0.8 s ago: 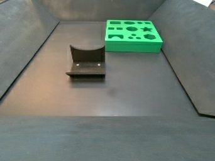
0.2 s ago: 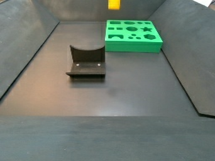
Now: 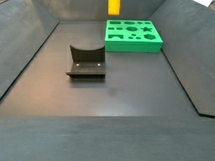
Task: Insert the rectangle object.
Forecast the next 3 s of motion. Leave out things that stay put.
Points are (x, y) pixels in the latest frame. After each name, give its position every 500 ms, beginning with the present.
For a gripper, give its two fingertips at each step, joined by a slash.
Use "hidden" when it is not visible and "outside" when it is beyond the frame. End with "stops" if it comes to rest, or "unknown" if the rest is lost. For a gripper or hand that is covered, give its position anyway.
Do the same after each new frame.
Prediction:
yellow rectangular peg: (114, 6) (115, 10) (116, 11) (116, 11) (116, 12) (115, 13) (114, 14)
robot gripper: outside outside outside outside (110, 5)/(123, 5) (109, 7)/(122, 7) (108, 9)/(121, 9)

